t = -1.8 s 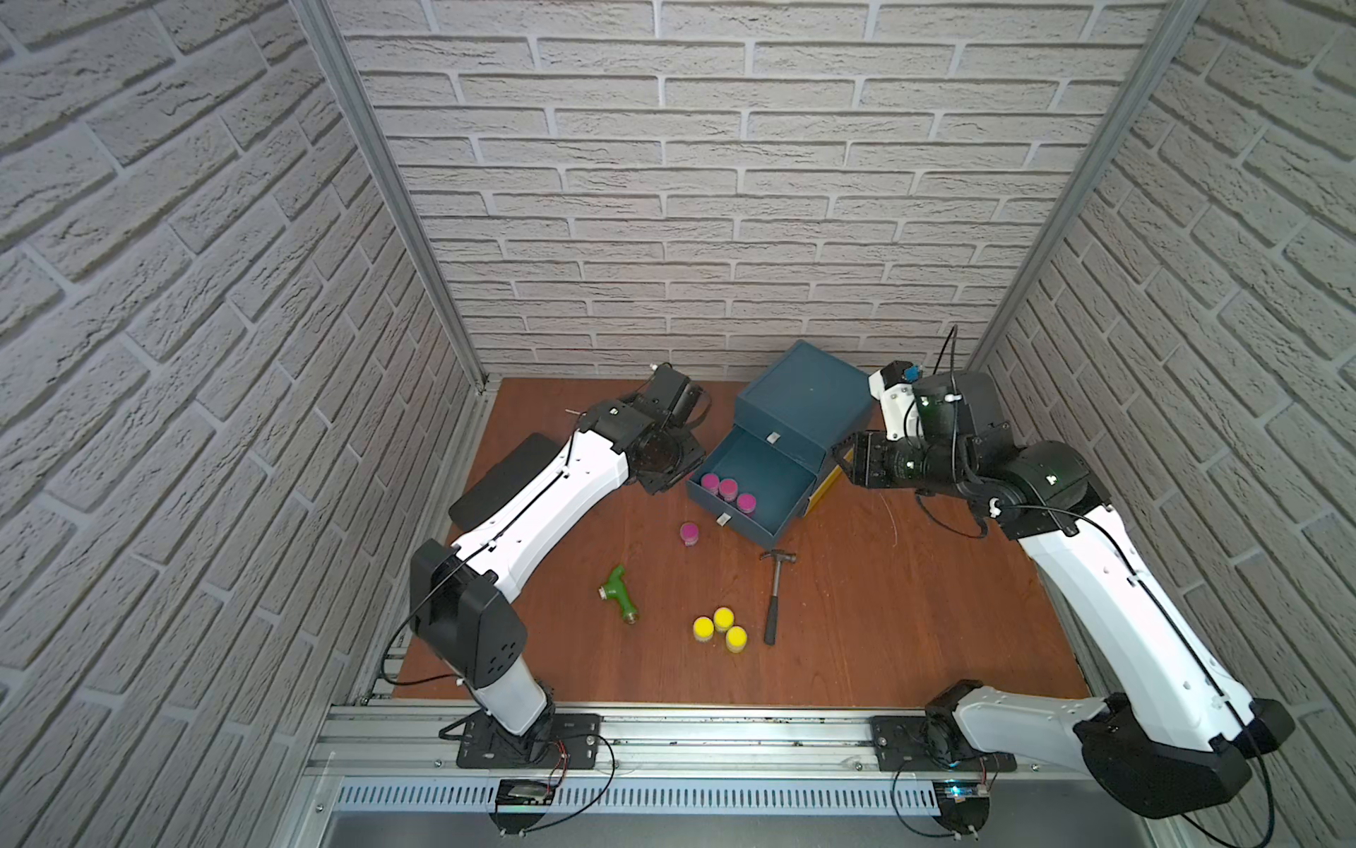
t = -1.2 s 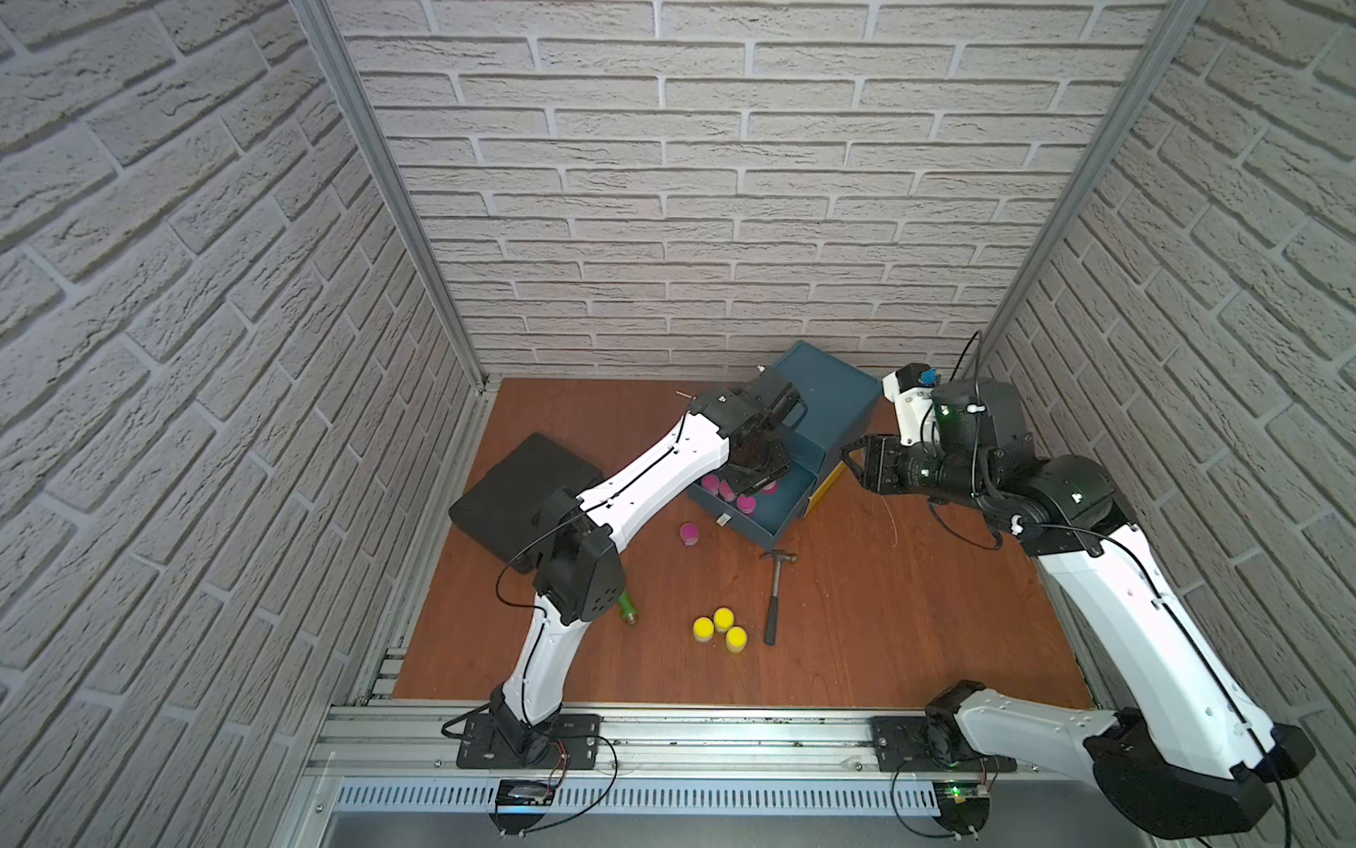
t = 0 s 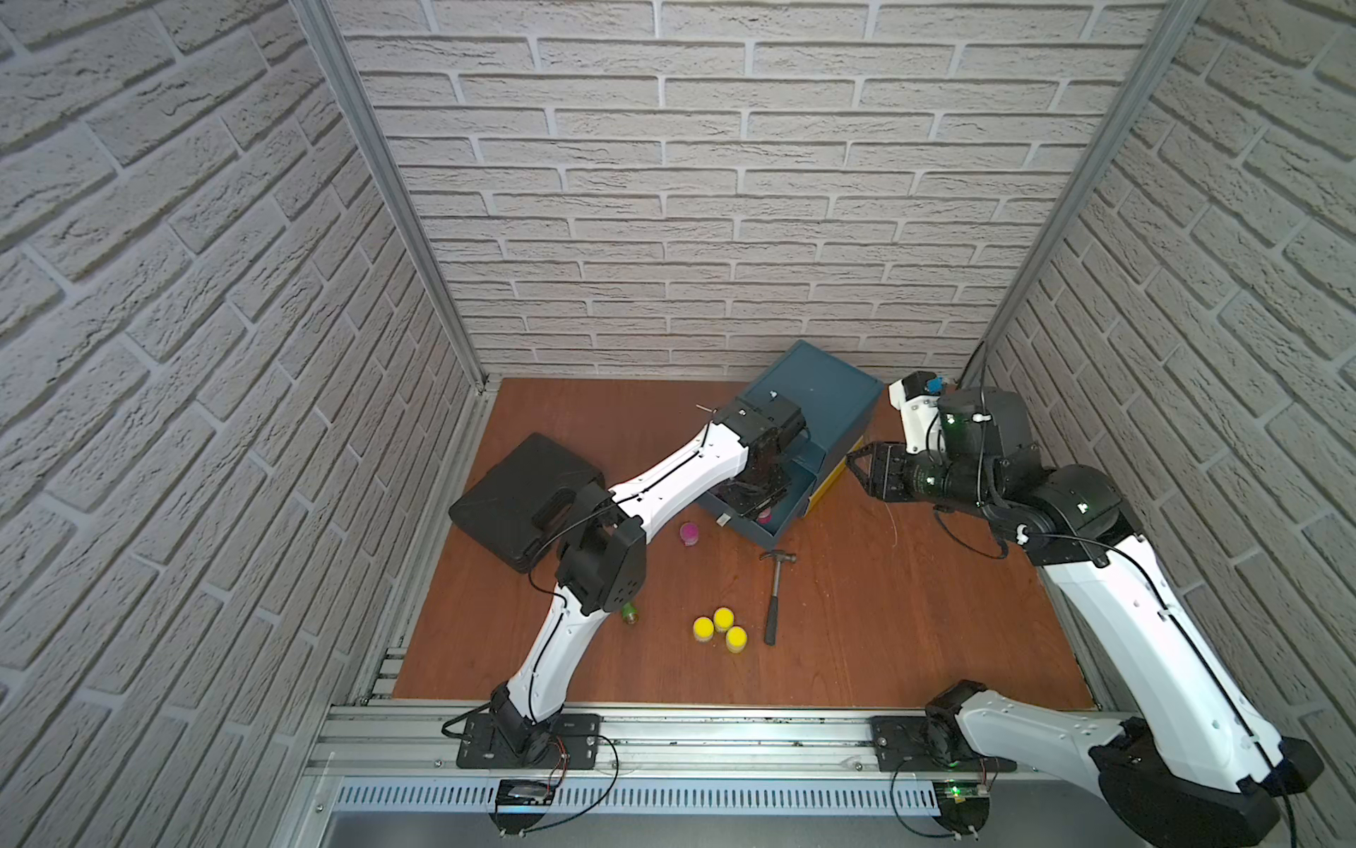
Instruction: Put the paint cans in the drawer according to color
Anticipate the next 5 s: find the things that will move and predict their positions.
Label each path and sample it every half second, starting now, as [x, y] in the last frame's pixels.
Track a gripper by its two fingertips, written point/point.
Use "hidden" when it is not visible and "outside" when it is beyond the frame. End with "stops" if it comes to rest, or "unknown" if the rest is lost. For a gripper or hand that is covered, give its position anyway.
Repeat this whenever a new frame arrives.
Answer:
pink paint can: [689, 534] [689, 534] [689, 534] [689, 534] [689, 534] [689, 534] [686, 538] [676, 547] hidden hidden [729, 449]
robot's left gripper: [755, 517]/[770, 506] [756, 500]/[779, 484] [659, 486]/[691, 459] [645, 560]/[675, 528] [665, 549]/[694, 520] [668, 550]/[696, 523] [670, 548]/[692, 527] [665, 557]/[683, 540] [663, 555]/[677, 542] [666, 469]/[681, 455] [721, 451]/[737, 440]

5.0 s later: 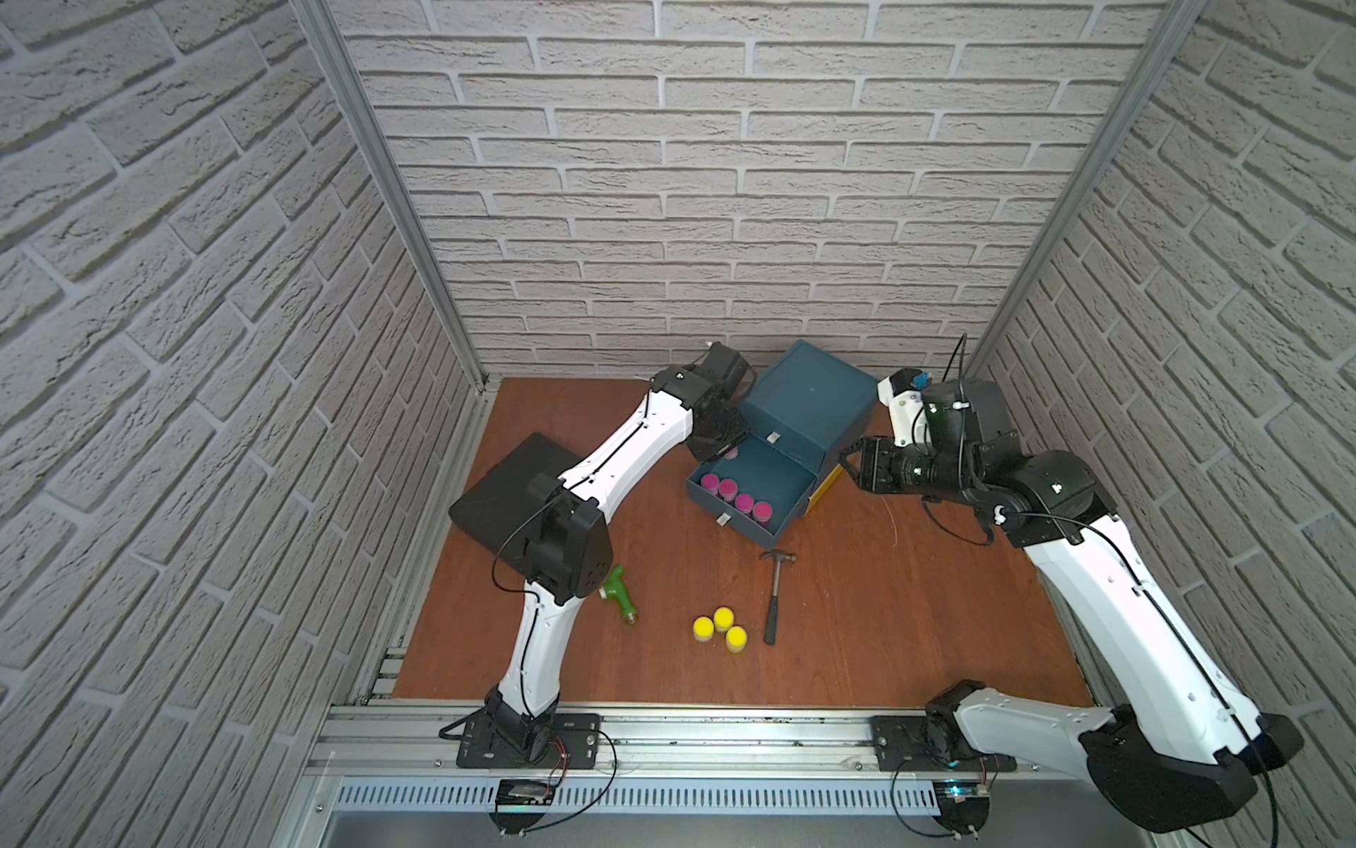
pink paint can: [763, 511] [763, 511] [763, 511] [763, 511] [763, 511] [763, 511] [763, 511] [763, 511] [762, 506] [768, 494] [783, 478]
pink paint can: [729, 490] [729, 490] [729, 490] [729, 490] [729, 490] [729, 490] [729, 490] [729, 490] [729, 482] [736, 471] [751, 456]
pink paint can: [746, 502] [746, 502] [746, 502] [746, 502] [746, 502] [746, 502] [746, 502] [746, 502] [745, 497] [751, 486] [766, 469]
teal drawer: [754, 485] [754, 485] [754, 485] [754, 485] [754, 485] [754, 485] [755, 485] [756, 485] [756, 481] [763, 471] [778, 455]
robot's left gripper: [723, 453]/[738, 442] [723, 468]/[738, 458] [716, 477]/[736, 464] [718, 442]/[748, 425] [668, 495]/[693, 475] [702, 524]/[717, 509] [715, 526]/[725, 514] [725, 521]/[727, 518] [718, 511]/[720, 509] [729, 493]/[730, 492] [747, 477]/[749, 475]

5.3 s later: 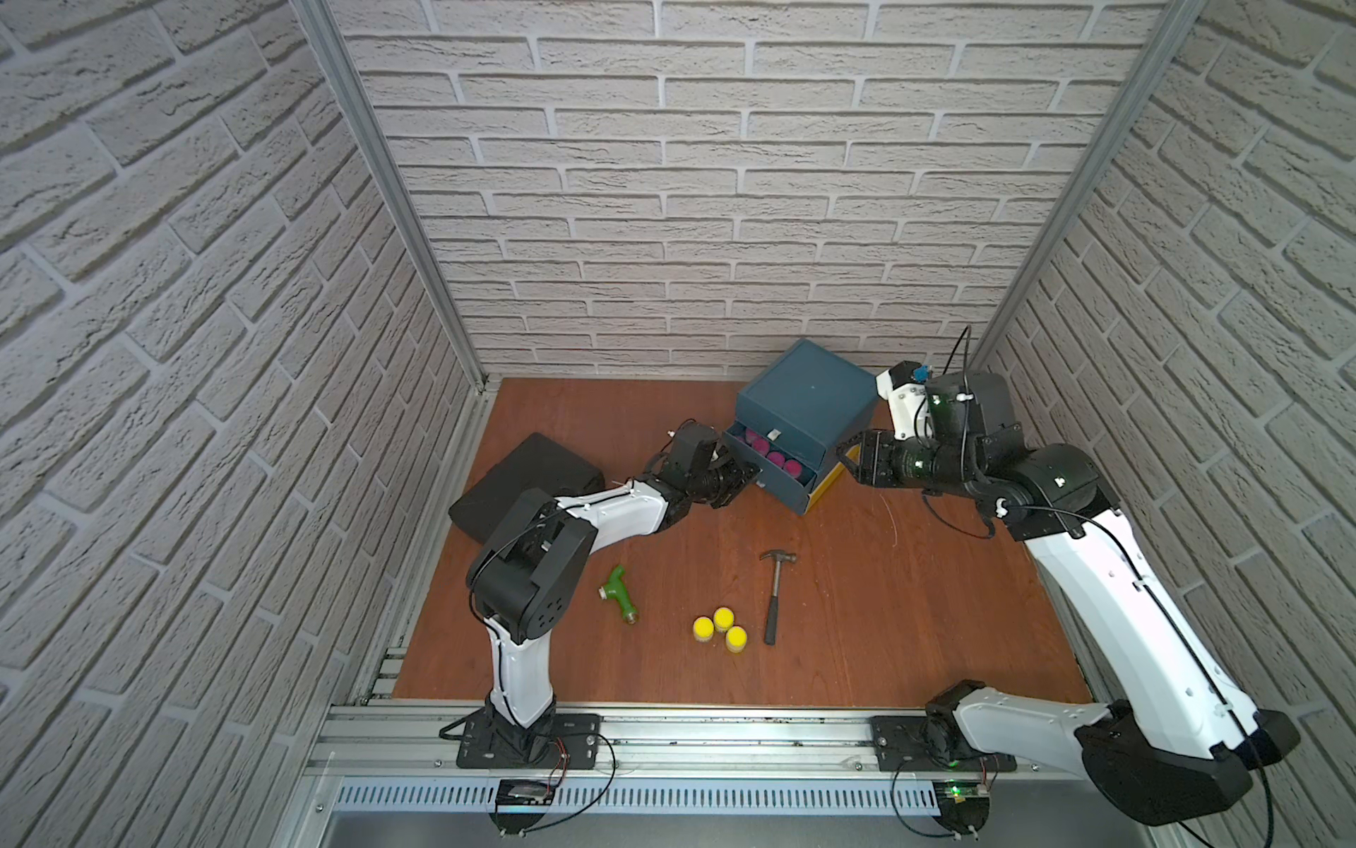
teal drawer: [792, 456] [792, 456] [792, 456] [792, 456] [792, 456] [792, 456] [789, 459] [777, 473] [762, 491] stops
robot's left gripper: [755, 470]/[757, 468] [764, 461]/[766, 460] [767, 458]/[768, 457] [755, 466]/[768, 452] [738, 493]/[751, 479] [754, 489]/[764, 476] [764, 484]/[765, 483] [751, 500]/[752, 499] [735, 519]/[736, 518] [731, 525]/[732, 524] [712, 534]/[731, 517]

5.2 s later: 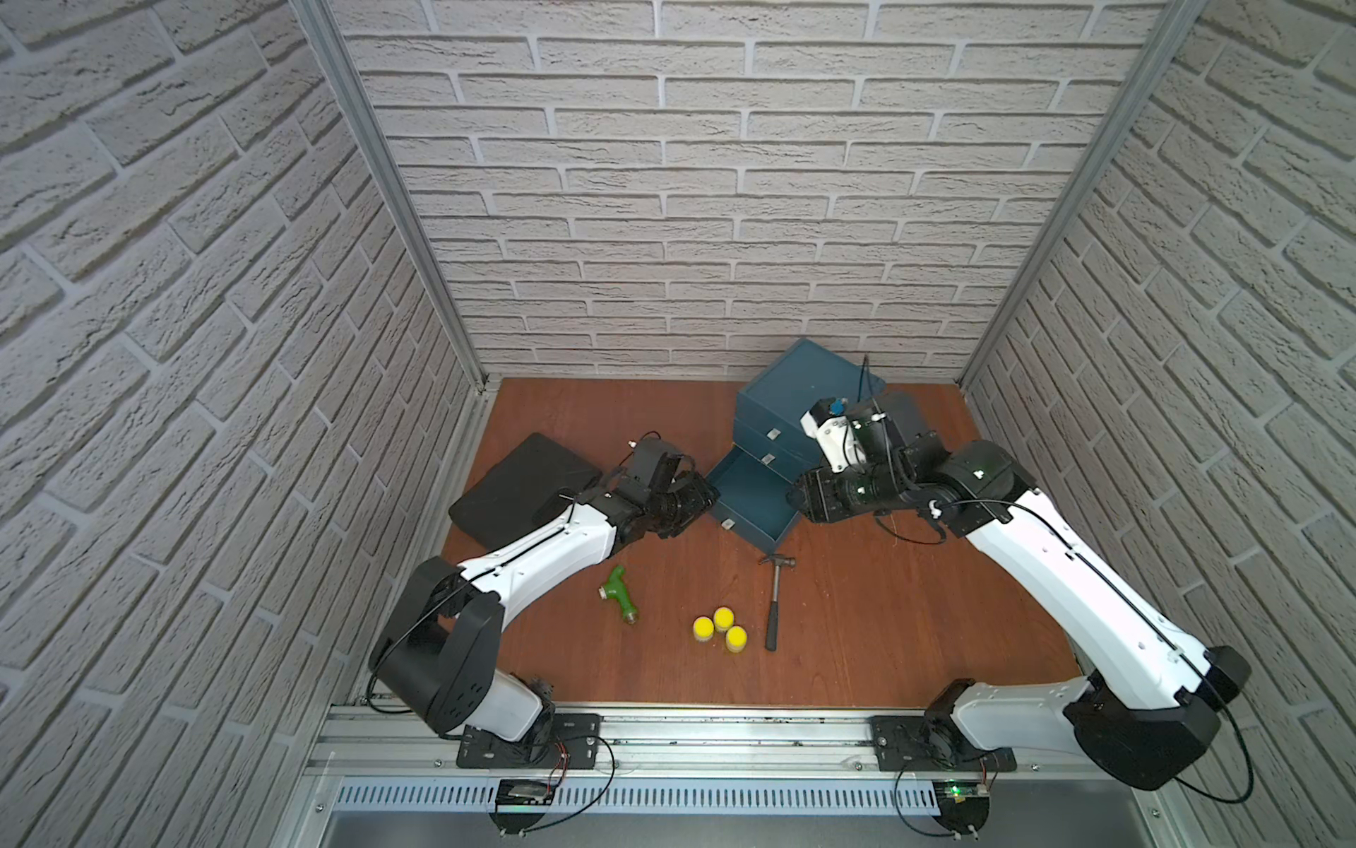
yellow paint can: [737, 638] [737, 638] hidden hidden hidden hidden hidden hidden hidden [716, 490] hidden
robot's left gripper: [695, 510]/[715, 493] [602, 513]/[627, 492] [579, 506]/[611, 487] [572, 507]/[606, 489] [572, 506]/[605, 488] [588, 494]/[621, 478] [614, 468]/[648, 467] [619, 459]/[654, 465] stops
robot's right gripper: [785, 499]/[809, 493] [744, 630]/[769, 605] [739, 657]/[766, 633] [729, 655]/[751, 635] [731, 648]/[745, 636] [732, 562]/[748, 552] [731, 494]/[746, 486] [723, 485]/[737, 478] [713, 487]/[727, 480] stops

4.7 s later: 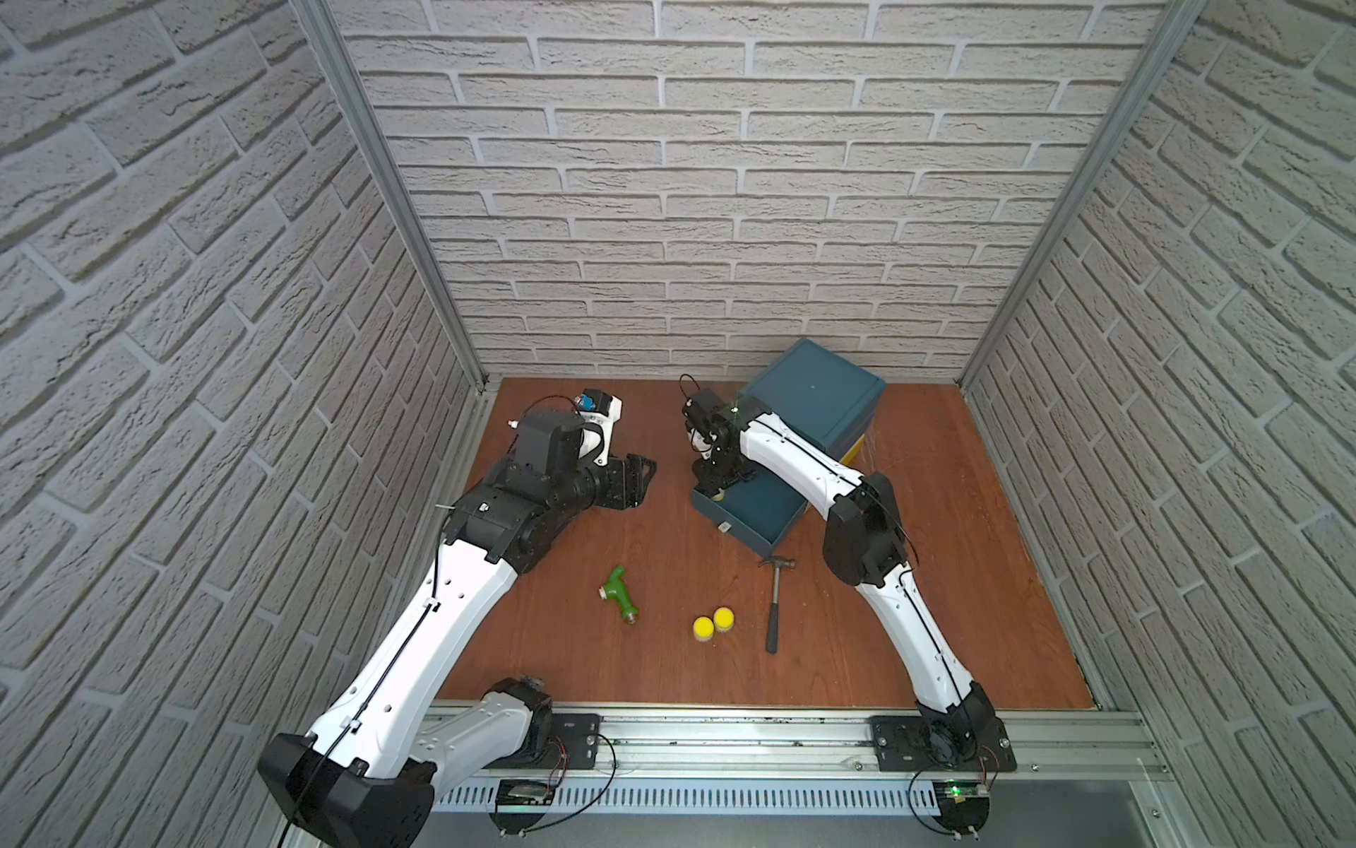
yellow paint can: [722, 619] [722, 619] [722, 619] hidden hidden hidden hidden hidden [731, 498] stops
robot's right gripper: [708, 490]/[729, 479] [703, 550]/[724, 530] [733, 640]/[754, 612] [720, 638]/[739, 612] [719, 626]/[730, 612] [722, 518]/[736, 508] [739, 508]/[752, 499] [725, 500]/[738, 493] [716, 494]/[738, 483] [702, 482]/[730, 464] [682, 603]/[708, 572]

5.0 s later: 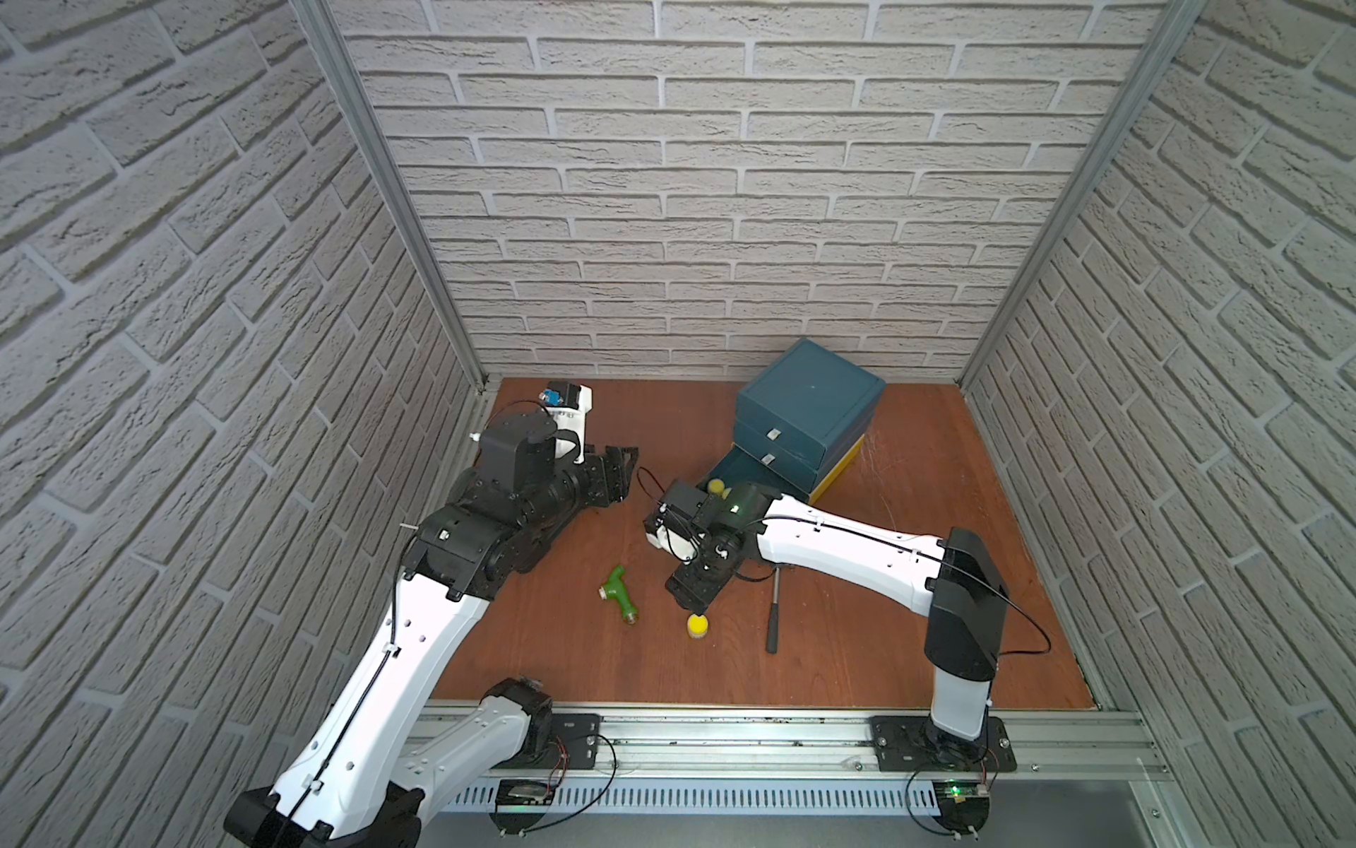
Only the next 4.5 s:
yellow paint can: [697, 625] hidden hidden hidden hidden hidden [737, 511] stops
robot's left gripper: [595, 449]/[636, 452] [593, 450]/[634, 453] [593, 449]/[634, 452] [594, 449]/[636, 453] [598, 448]/[639, 452] [606, 452]/[646, 455] [623, 458]/[662, 462] [633, 474]/[668, 474] [657, 509]/[680, 502] [692, 539]/[708, 532]
robot's right gripper: [682, 603]/[708, 572] [686, 638]/[710, 607] [692, 637]/[705, 620] [698, 594]/[709, 581] [747, 510]/[760, 502] [738, 516]/[751, 509] [728, 515]/[746, 506] [720, 502]/[746, 489] [745, 430]/[765, 423] [822, 476]/[840, 472]

